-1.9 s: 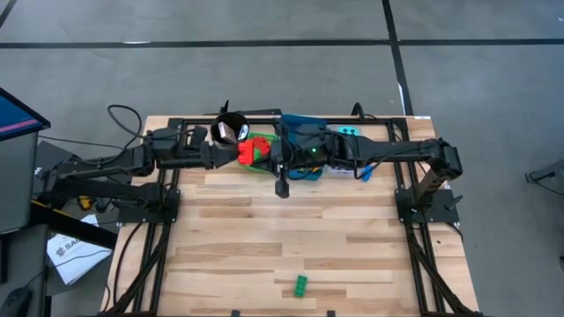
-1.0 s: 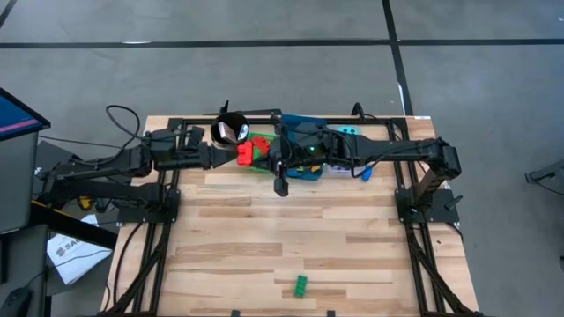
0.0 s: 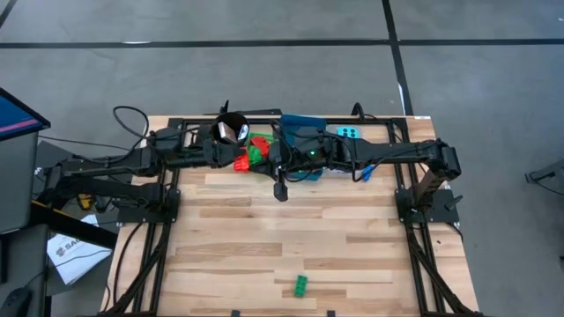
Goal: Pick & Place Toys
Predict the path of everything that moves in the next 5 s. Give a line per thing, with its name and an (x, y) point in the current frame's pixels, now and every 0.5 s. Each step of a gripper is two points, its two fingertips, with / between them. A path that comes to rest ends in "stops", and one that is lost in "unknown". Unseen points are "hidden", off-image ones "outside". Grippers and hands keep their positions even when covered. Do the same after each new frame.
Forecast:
red toy block: (241, 159) (241, 159) (241, 159) (251, 155) (261, 151) (265, 151) (269, 151) stops
robot's left gripper: (247, 154)/(247, 151) (249, 154)/(248, 153) (249, 153)/(248, 153) (248, 143)/(250, 143) (262, 147)/(265, 147) (260, 144)/(266, 143) (258, 142)/(266, 141) (257, 134)/(263, 133) (253, 145)/(253, 147) (253, 181)/(254, 185) (255, 194)/(256, 200)
robot's right gripper: (248, 168)/(248, 168) (249, 169)/(249, 169) (249, 170)/(249, 167) (267, 170)/(270, 157) (283, 173)/(286, 164) (286, 176)/(289, 168) (287, 176)/(290, 168) (290, 177)/(293, 169) (289, 217)/(291, 209) (296, 255)/(299, 249) (284, 295)/(288, 291)

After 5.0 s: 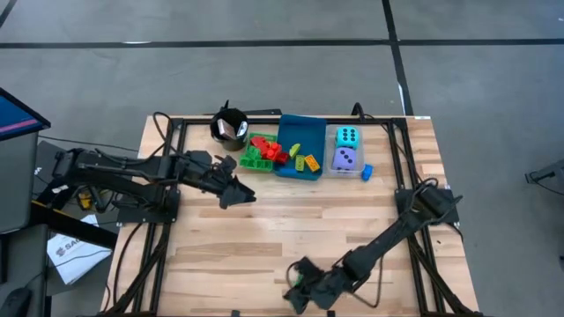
green toy brick: (300, 286) hidden (300, 286) (300, 286) hidden hidden hidden hidden hidden (283, 250) (283, 250)
robot's left gripper: (255, 194)/(256, 200) (255, 195)/(256, 200) (255, 195)/(256, 200) (255, 195)/(256, 200) (255, 195)/(256, 200) (255, 195)/(256, 200) (255, 195)/(256, 200) (255, 195)/(256, 200) (255, 195)/(256, 200) (258, 186)/(260, 191) (258, 184)/(260, 189)
robot's right gripper: (284, 295)/(288, 291) (282, 310)/(285, 307) (299, 299)/(302, 295) (297, 284)/(300, 281) (293, 277)/(295, 274) (299, 287)/(300, 283) (302, 274)/(304, 271) (287, 252)/(289, 248) (286, 260)/(287, 256) (319, 248)/(320, 245) (315, 238)/(316, 235)

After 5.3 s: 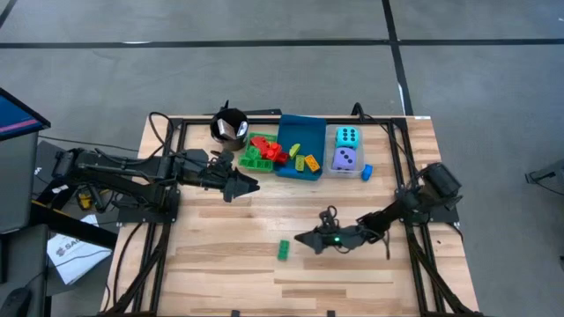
robot's left gripper: (258, 183)/(260, 188) (258, 183)/(260, 188) (258, 183)/(260, 188) (258, 183)/(260, 188) (258, 185)/(260, 190) (255, 175)/(256, 181) stops
robot's right gripper: (296, 237)/(297, 236) (280, 244)/(281, 242) (284, 260)/(286, 257) (279, 264)/(288, 263) (279, 247)/(296, 245) (280, 242)/(297, 245) (274, 247)/(291, 247) (272, 256)/(289, 253) (275, 252)/(291, 250) (277, 247)/(294, 245) (277, 254)/(294, 252)

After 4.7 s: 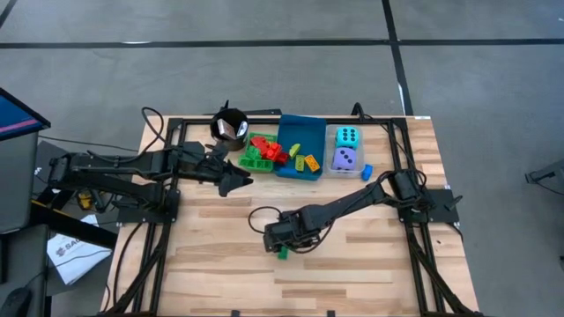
green toy brick: (283, 250) (279, 262) (284, 271) (287, 264) (302, 201) hidden hidden hidden hidden (292, 158) (292, 158)
robot's right gripper: (277, 248)/(294, 245) (273, 259)/(290, 257) (278, 266)/(288, 264) (281, 267)/(288, 265) (296, 200)/(304, 199) (302, 142)/(310, 138) (300, 123)/(307, 119) (285, 145)/(295, 139) (311, 144)/(324, 133) (331, 152)/(345, 143) (366, 185)/(380, 180)

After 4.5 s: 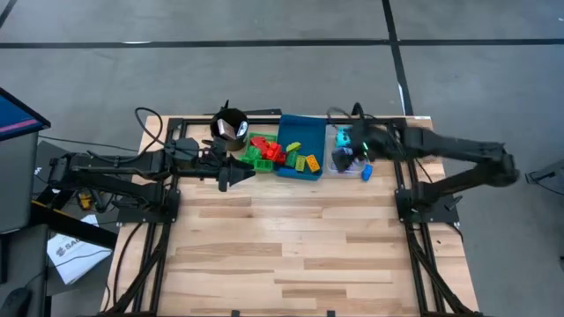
blue toy block: (367, 173) (367, 173) (367, 173) (367, 173) (367, 173) (367, 173) (367, 173) hidden hidden (353, 146) (320, 135)
robot's right gripper: (331, 152)/(345, 143) (366, 185)/(380, 180) (365, 180)/(380, 178) (366, 179)/(382, 177) (363, 178)/(379, 177) (360, 179)/(375, 179) (361, 176)/(375, 179) (366, 176)/(371, 177) (366, 175)/(371, 176) (365, 149)/(370, 149) (319, 142)/(322, 138)

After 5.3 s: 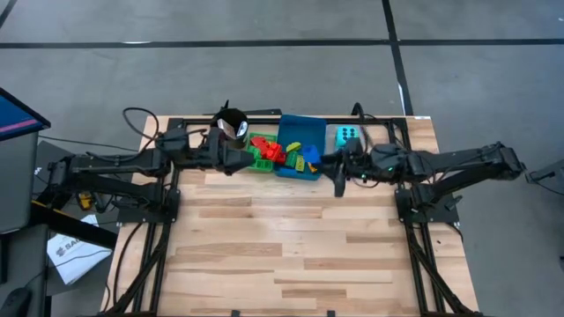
blue toy block: (310, 154) (297, 168) (291, 170) (285, 168) (285, 167) (285, 168) (283, 170) (265, 149) (255, 144) (258, 146) (259, 141)
robot's left gripper: (257, 160)/(255, 155) (275, 173)/(277, 163) (276, 169)/(276, 159) (276, 170)/(277, 160) (279, 172)/(280, 163) (286, 175)/(286, 169) (285, 173)/(285, 173) (266, 153)/(266, 153) (252, 146)/(252, 146) (257, 146)/(258, 146) (256, 138)/(256, 138)
robot's right gripper: (312, 163)/(314, 158) (300, 180)/(301, 174) (296, 177)/(297, 171) (291, 175)/(292, 169) (289, 173)/(290, 167) (290, 175)/(291, 170) (290, 177)/(292, 168) (302, 164)/(305, 150) stops

